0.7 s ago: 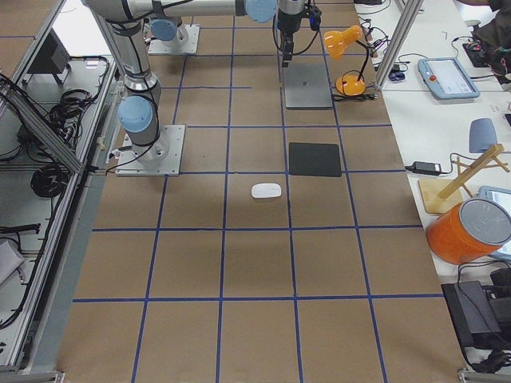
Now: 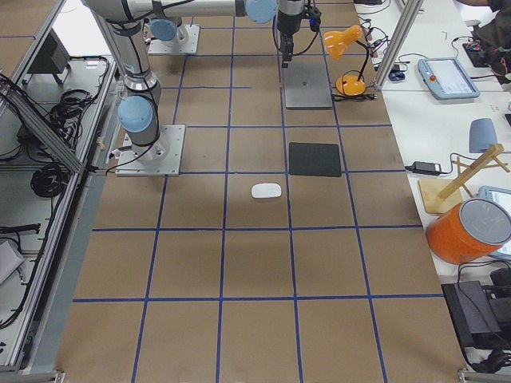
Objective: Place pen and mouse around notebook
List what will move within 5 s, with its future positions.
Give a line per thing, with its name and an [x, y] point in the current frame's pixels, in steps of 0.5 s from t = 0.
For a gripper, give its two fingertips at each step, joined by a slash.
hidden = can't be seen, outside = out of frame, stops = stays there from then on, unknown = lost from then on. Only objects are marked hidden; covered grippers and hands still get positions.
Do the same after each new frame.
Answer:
white computer mouse: [266, 191] [266, 191] [266, 191] [266, 191] [266, 191] [266, 191] [266, 191] [266, 191] [268, 189] [286, 169] [298, 163]
right gripper: [285, 68]/[285, 61] [284, 87]/[285, 79] [280, 116]/[283, 107] [273, 153]/[276, 143] [268, 177]/[270, 167] [269, 185]/[271, 174] [270, 193]/[272, 181] [271, 199]/[272, 187] [272, 197]/[274, 185] [290, 177]/[292, 165] [303, 171]/[304, 160]

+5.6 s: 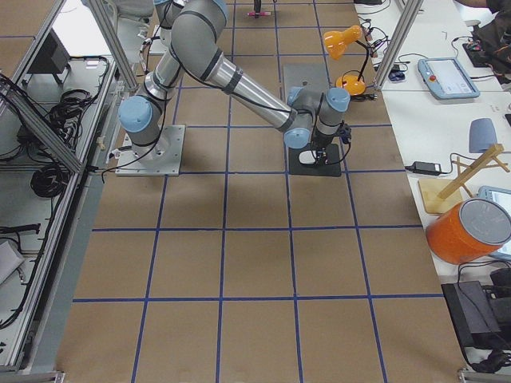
pink pen: [259, 14] hidden hidden hidden hidden [262, 55] [261, 63] [258, 80] [258, 84] stops
right gripper: [318, 165]/[319, 154] [298, 127]/[299, 118] [278, 90]/[279, 82] [270, 71]/[271, 64] [274, 68]/[274, 61] [277, 66]/[278, 59] stops
left gripper: [257, 17]/[257, 12] outside outside outside outside [259, 53]/[265, 54] [258, 62]/[264, 62] [255, 78]/[261, 79] [254, 69]/[265, 72] [253, 55]/[270, 60] outside

